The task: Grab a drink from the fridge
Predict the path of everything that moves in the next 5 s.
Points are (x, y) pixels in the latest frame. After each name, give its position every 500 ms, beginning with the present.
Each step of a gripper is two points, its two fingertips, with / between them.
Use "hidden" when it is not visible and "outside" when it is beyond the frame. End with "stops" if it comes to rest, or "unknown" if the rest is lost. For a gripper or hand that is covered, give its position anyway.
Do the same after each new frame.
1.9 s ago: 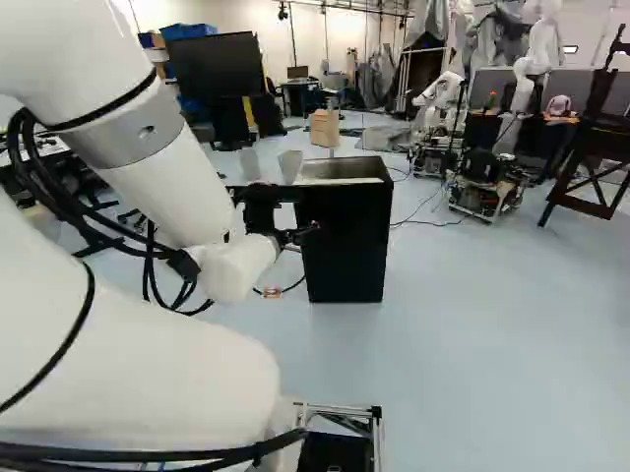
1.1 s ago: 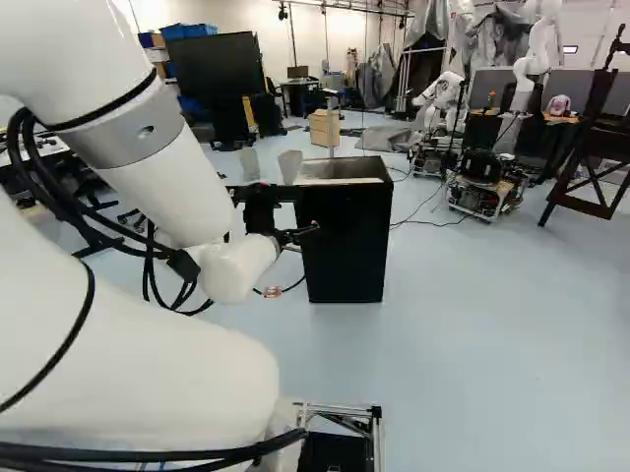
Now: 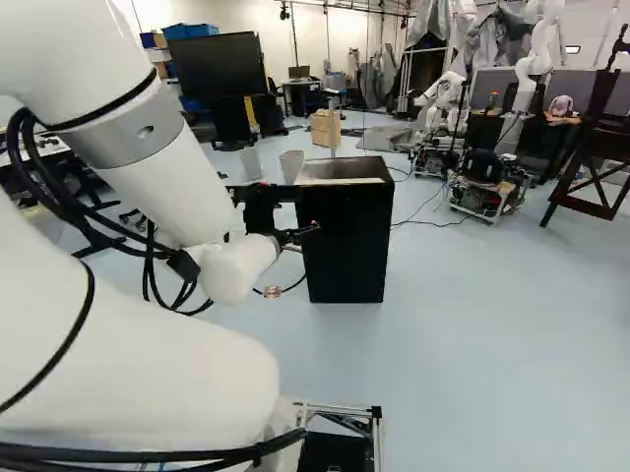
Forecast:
black mini fridge door: (345, 242) (345, 243) (345, 245) (346, 248) (347, 253) (350, 257) (351, 260) (353, 262) stops
black gripper with orange fingertips: (274, 207)/(318, 224) (274, 207)/(318, 224) (274, 207)/(318, 224) (274, 207)/(318, 224) (274, 207)/(318, 224) (273, 207)/(318, 224) (272, 207)/(316, 224) (271, 207)/(314, 223) (269, 206)/(312, 222) (263, 203)/(306, 218) (257, 201)/(299, 214)

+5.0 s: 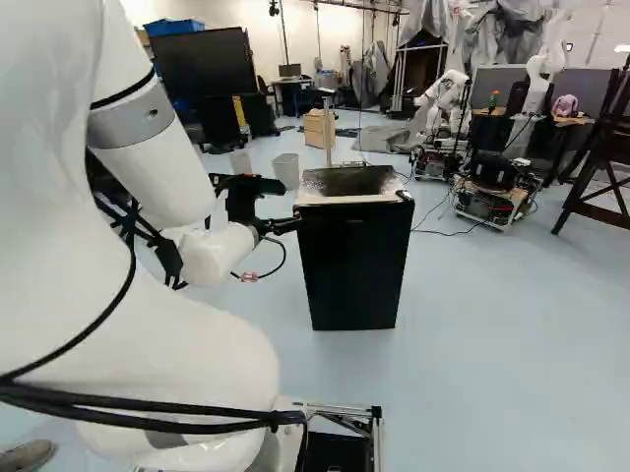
black gripper with orange fingertips: (257, 201)/(299, 214) (253, 202)/(296, 213) (253, 207)/(293, 219) (254, 213)/(291, 226) (258, 218)/(290, 232) (264, 221)/(292, 235) (271, 221)/(296, 238) (278, 222)/(300, 240) (283, 222)/(303, 240) (287, 221)/(307, 239) (289, 219)/(309, 237)

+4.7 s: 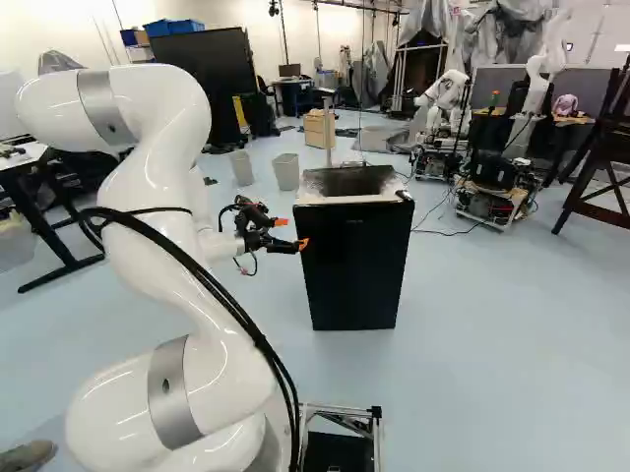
black mini fridge door: (354, 265) (354, 265) (354, 265) (354, 265) (354, 265) (355, 270) (355, 275) (356, 279) (358, 282) (359, 285) (363, 289)
black gripper with orange fingertips: (288, 221)/(308, 239) (290, 218)/(310, 236) (291, 214)/(311, 234) (293, 211)/(313, 231) (294, 209)/(315, 229) (298, 212)/(319, 233) (303, 214)/(322, 237) (309, 220)/(328, 243) (317, 227)/(336, 250) (324, 234)/(343, 258) (333, 242)/(352, 269)

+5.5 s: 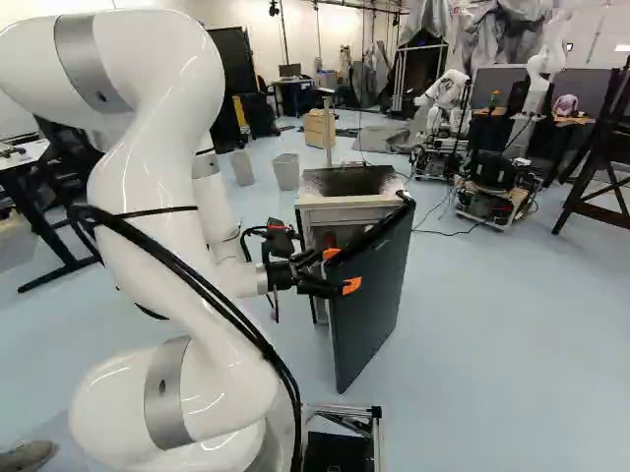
black mini fridge door: (367, 294) (377, 298) (386, 302) (399, 303) (413, 305) (426, 306) (437, 304) stops
black gripper with orange fingertips: (342, 252)/(361, 280) (361, 261)/(376, 294) (381, 264)/(392, 302) (404, 265)/(411, 306) (428, 267)/(430, 311) (452, 269)/(449, 315) (472, 272)/(465, 319) (470, 270)/(468, 317) (446, 262)/(459, 306) (413, 250)/(437, 286) (386, 239)/(418, 266)

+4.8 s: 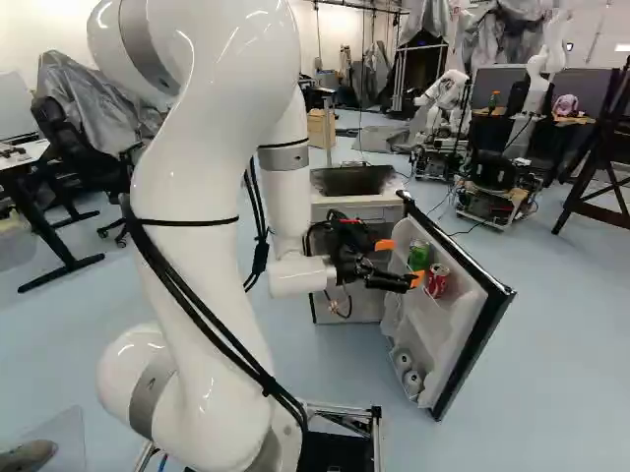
black gripper with orange fingertips: (395, 243)/(424, 273) (372, 234)/(408, 255) (348, 237)/(388, 249) (332, 240)/(368, 249) (326, 242)/(360, 250) (328, 244)/(360, 252) (330, 244)/(361, 251) (334, 245)/(363, 252) (336, 246)/(365, 253) stops

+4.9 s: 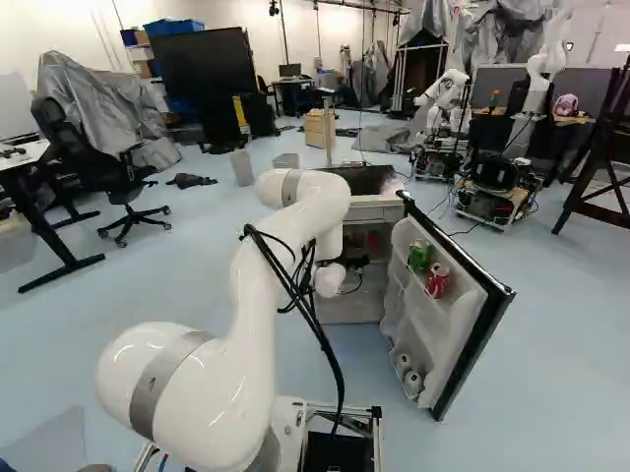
black gripper with orange fingertips: (341, 245)/(367, 252) (342, 244)/(368, 251) (342, 243)/(368, 249) (344, 241)/(370, 247) (347, 240)/(372, 245) (348, 239)/(373, 244) stops

